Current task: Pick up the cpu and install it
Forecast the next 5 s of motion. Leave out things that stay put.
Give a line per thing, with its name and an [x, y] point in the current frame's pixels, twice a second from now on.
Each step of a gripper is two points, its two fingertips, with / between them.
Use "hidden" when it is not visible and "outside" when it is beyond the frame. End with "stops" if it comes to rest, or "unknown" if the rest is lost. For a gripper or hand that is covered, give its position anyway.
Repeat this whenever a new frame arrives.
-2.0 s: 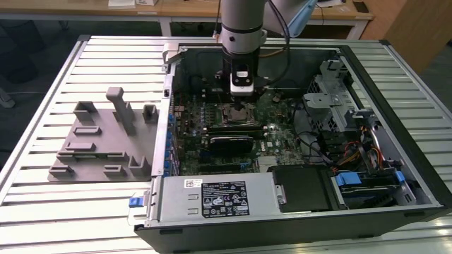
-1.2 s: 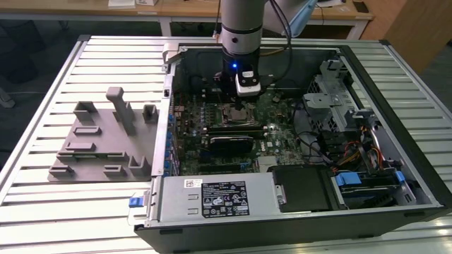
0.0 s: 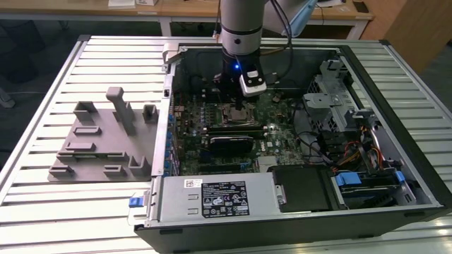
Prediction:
gripper: [238, 111]/[238, 111] [238, 111]/[238, 111] [237, 111]/[237, 111] [235, 111]/[235, 111] [234, 112]/[234, 112] [233, 112]/[233, 112] [232, 112]/[231, 112] [230, 113]/[230, 113] [229, 114]/[229, 114] stops

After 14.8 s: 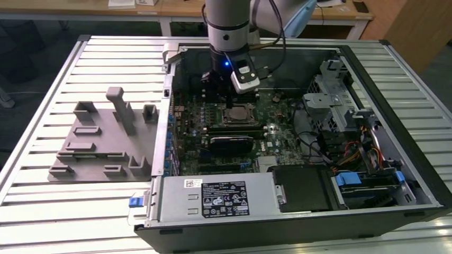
gripper: [229, 109]/[229, 109] [232, 109]/[232, 109] [236, 109]/[236, 109] [237, 108]/[237, 108] [238, 106]/[238, 106] [238, 103]/[238, 103] stops

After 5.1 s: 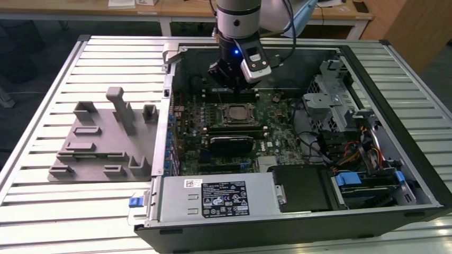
gripper: [237, 102]/[236, 102] [235, 102]/[234, 102] [232, 102]/[232, 102] [229, 102]/[229, 102] [226, 102]/[225, 102] [221, 102]/[221, 102] [217, 102]/[217, 102] stops

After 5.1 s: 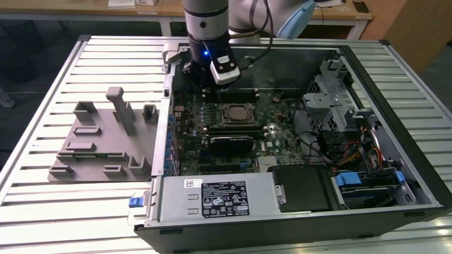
thin metal CPU socket lever: [220, 98] [220, 98] [220, 98] [220, 98] [220, 98] [220, 98] [222, 97] [227, 97] [234, 99] stops
gripper: [215, 101]/[214, 101] [214, 101]/[213, 101] [213, 99]/[212, 99] [212, 95]/[212, 95] [212, 92]/[212, 92] [212, 91]/[212, 91] [215, 91]/[215, 91] [220, 91]/[220, 91] [225, 91]/[225, 91] stops

